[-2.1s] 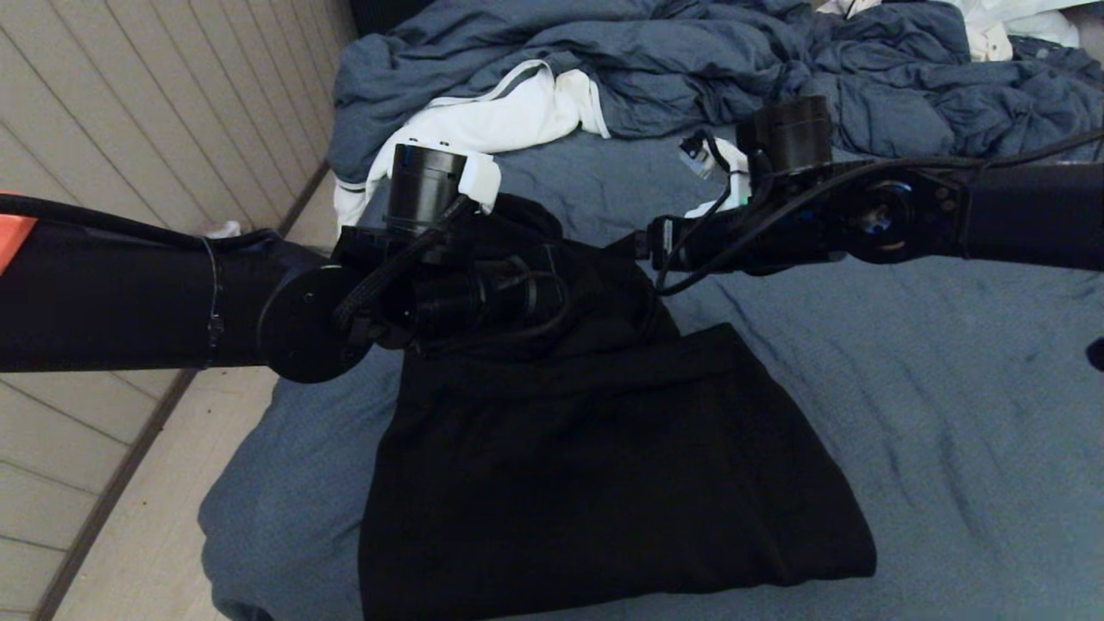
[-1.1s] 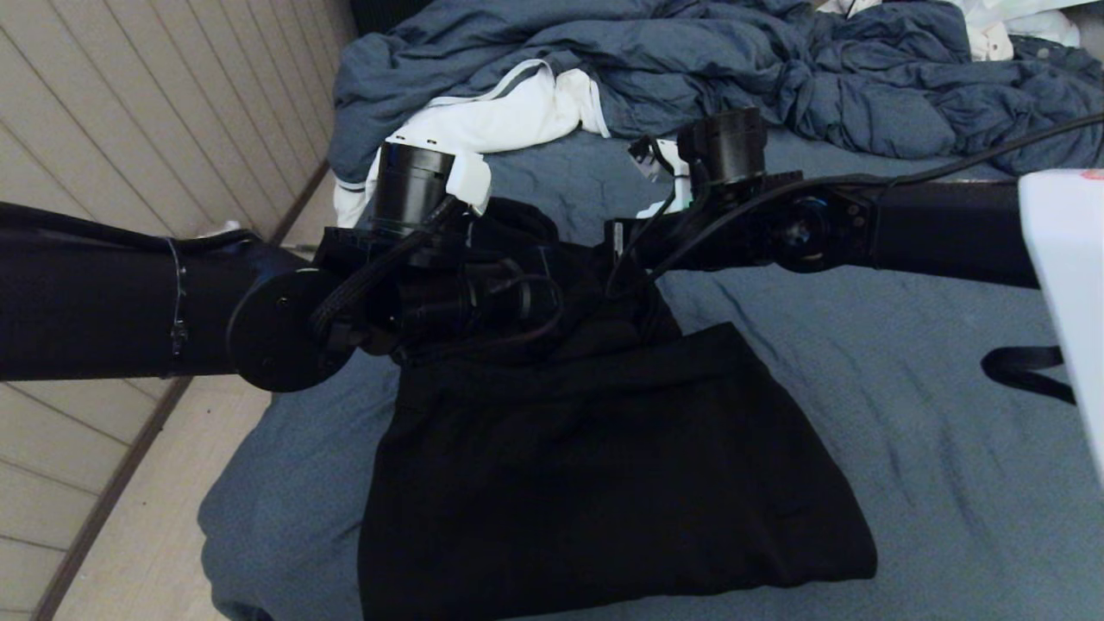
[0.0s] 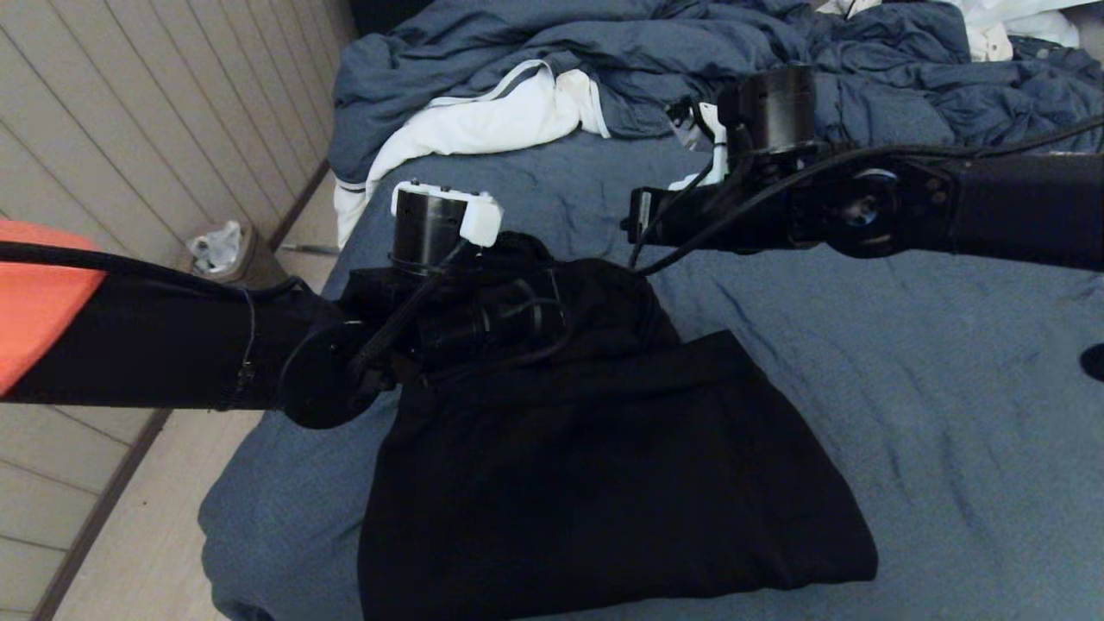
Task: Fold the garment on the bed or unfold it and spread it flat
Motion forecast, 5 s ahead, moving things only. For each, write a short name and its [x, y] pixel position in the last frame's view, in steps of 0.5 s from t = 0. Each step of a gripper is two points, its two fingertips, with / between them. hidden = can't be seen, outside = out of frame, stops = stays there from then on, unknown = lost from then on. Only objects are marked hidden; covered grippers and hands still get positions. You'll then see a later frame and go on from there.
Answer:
robot's left gripper: [566, 301]/[569, 301] [528, 290]/[530, 289] [520, 294]/[522, 294] [485, 277]/[524, 261] [415, 262]/[474, 233] [334, 365]/[396, 328] [315, 403]/[365, 354] [318, 398]/[356, 360] [337, 396]/[338, 395] [346, 399]/[346, 398] [337, 413]/[359, 392]
robot's right gripper: [624, 227]/[627, 227] [660, 330]/[662, 330] [656, 369]/[658, 368] [650, 358]/[652, 358] [656, 343]/[658, 343] [710, 336]/[712, 337] [740, 371]/[742, 372] [753, 387]/[755, 388] [755, 394]/[757, 395] [753, 396]/[755, 397] [758, 387]/[771, 393]

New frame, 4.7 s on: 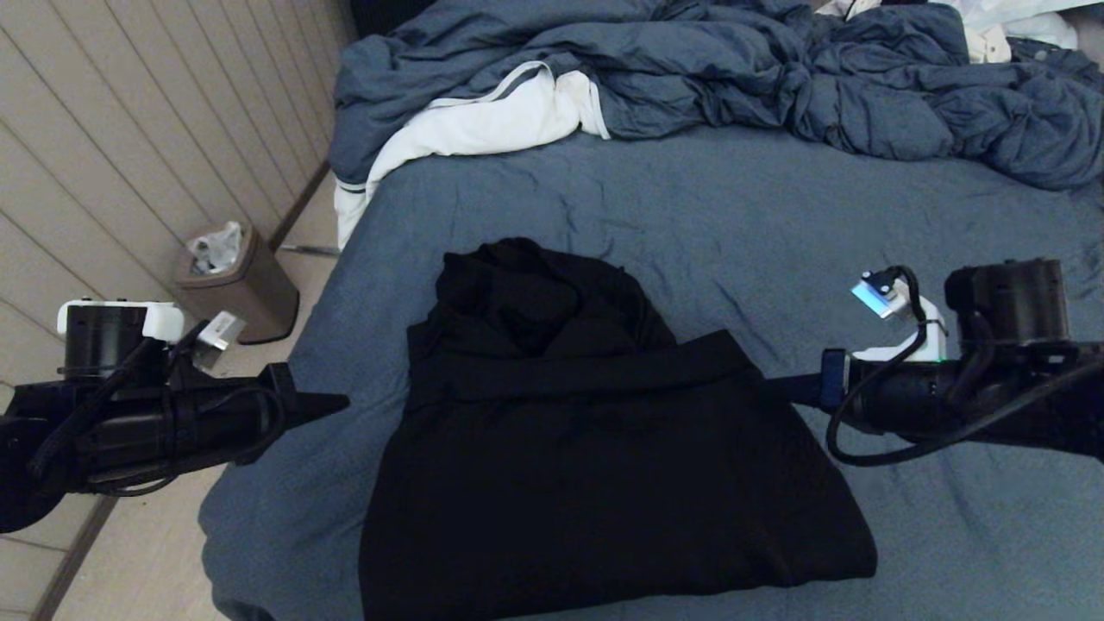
robot's left gripper: [345, 403]/[347, 402] [332, 416]/[361, 388] [345, 442]/[384, 406] [363, 475]/[410, 443] [374, 484]/[425, 452] [410, 496]/[469, 469] [426, 502]/[490, 478] [451, 496]/[484, 484] [474, 493]/[479, 491] [474, 490]/[479, 488] [492, 511]/[497, 509]
robot's right gripper: [758, 393]/[760, 394] [755, 382]/[779, 393] [765, 377]/[805, 392] [749, 411]/[797, 425] [715, 438]/[765, 448] [697, 444]/[749, 452] [687, 446]/[739, 454] [686, 448]/[732, 456] [685, 448]/[735, 456] [699, 452]/[721, 455] [709, 461]/[715, 462]

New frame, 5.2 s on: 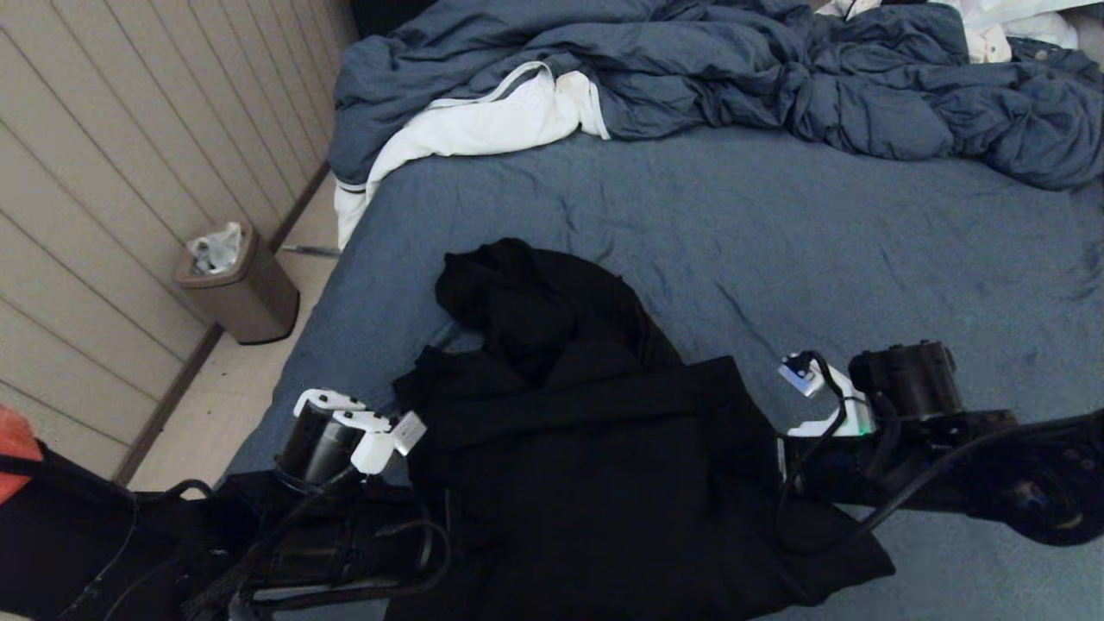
robot's left gripper: [493, 540]/[499, 538] [499, 570]/[505, 569] [507, 511]/[513, 509] [493, 462]/[499, 460] [484, 470]/[498, 464] [404, 421]/[446, 394] [353, 324]/[398, 280] [413, 313]/[463, 270] [437, 311]/[488, 273] [449, 312]/[501, 275] [452, 313]/[504, 276]
robot's right gripper: [719, 474]/[725, 474] [741, 520]/[746, 520] [733, 461]/[738, 461] [726, 430]/[731, 431] [721, 433]/[726, 434] [721, 436]/[726, 436] [722, 433]/[727, 434] [738, 417]/[743, 418] [737, 428]/[742, 428] [737, 434]/[743, 434] [724, 436]/[758, 436]

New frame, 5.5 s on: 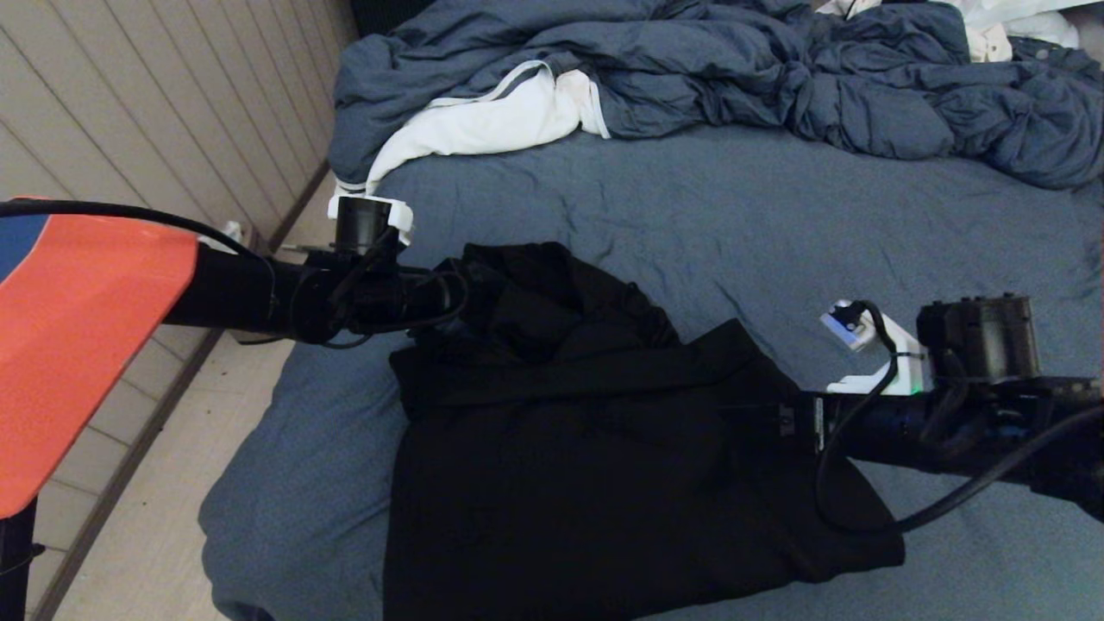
robot's left gripper: [454, 315]/[506, 279] [456, 317]/[509, 281] [458, 319]/[511, 284] [463, 314]/[515, 280] [487, 314]/[540, 281] [503, 299]/[532, 282] [520, 268]/[522, 267] [535, 241]/[537, 239] [561, 245]/[564, 244] [568, 339]/[571, 338] [586, 409]/[590, 409]
robot's right gripper: [723, 419]/[772, 418] [781, 383]/[822, 381] [810, 381]/[812, 381] [810, 385]/[812, 385] [809, 390]/[811, 389] [806, 398]/[807, 397] [801, 406]/[803, 406] [798, 410]/[800, 410] [797, 409]/[799, 409] [793, 413]/[795, 412] [785, 417]/[787, 416]

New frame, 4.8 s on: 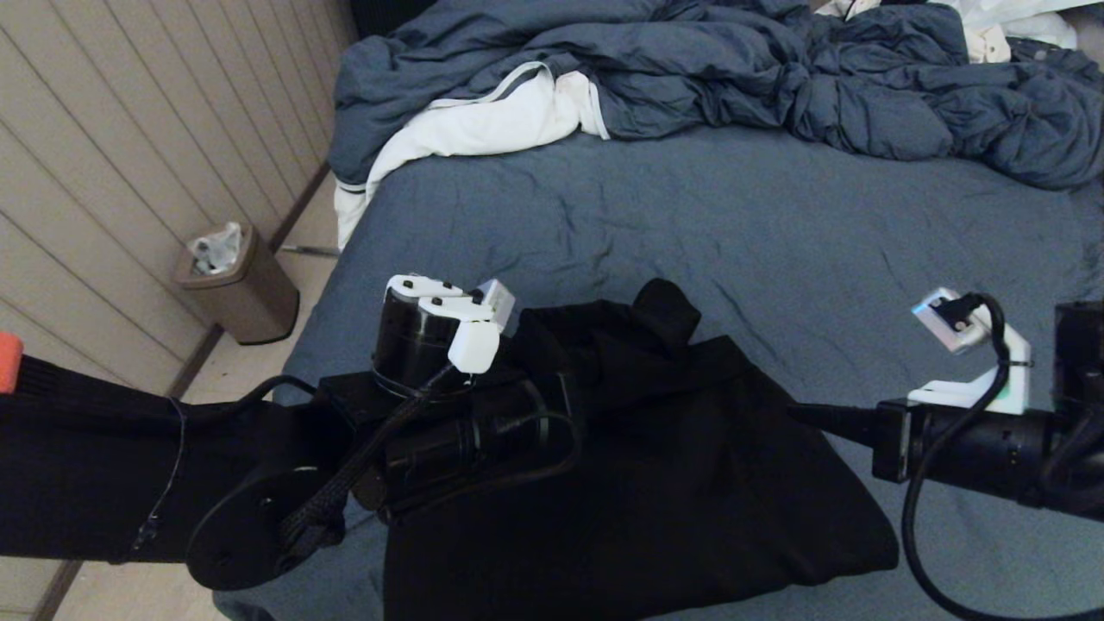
robot's left gripper: [588, 397]/[591, 396] [585, 446]/[589, 446] [600, 475]/[604, 475] [601, 482]/[604, 482] [597, 484]/[605, 484] [559, 462]/[619, 462] [459, 358]/[531, 342] [468, 380]/[538, 364] [470, 393]/[542, 378] [454, 375]/[528, 356] [347, 359]/[417, 325]
robot's right gripper: [790, 416]/[792, 415] [771, 391]/[772, 391] [697, 312]/[699, 312] [606, 339]/[608, 339] [579, 387]/[581, 387] [578, 390]/[580, 390] [578, 385]/[580, 385] [586, 405]/[588, 405] [631, 475]/[633, 474] [659, 431]/[662, 430] [751, 368]/[753, 368]

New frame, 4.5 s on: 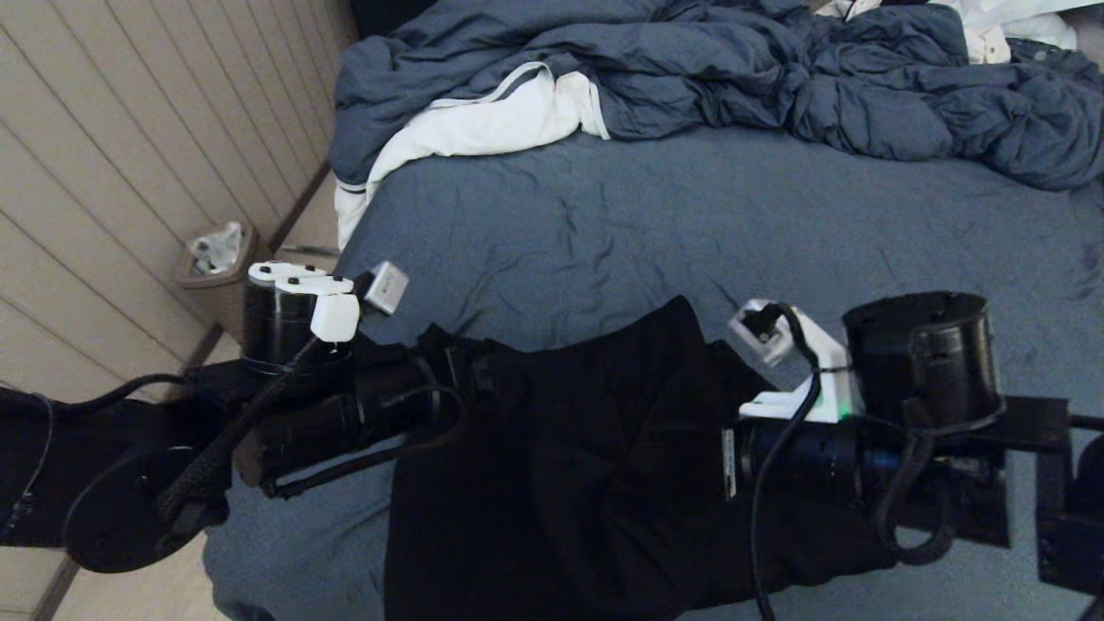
robot's left gripper: [458, 377]/[532, 359] [354, 359]/[424, 325] [332, 359]/[369, 335] [380, 393]/[381, 392] [402, 420]/[403, 419] [406, 418]/[408, 417] [407, 424]/[408, 423] [412, 432]/[413, 431] [425, 435]/[426, 434] stops
robot's right gripper: [655, 439]/[658, 438] [744, 366]/[746, 366] [806, 379]/[808, 379] [794, 396]/[796, 396] [789, 412]/[791, 413] [788, 422]/[790, 422] [800, 428]/[802, 429] [826, 425]/[827, 427] [820, 462]/[820, 463] [797, 444]/[798, 444] [795, 437]/[795, 437]

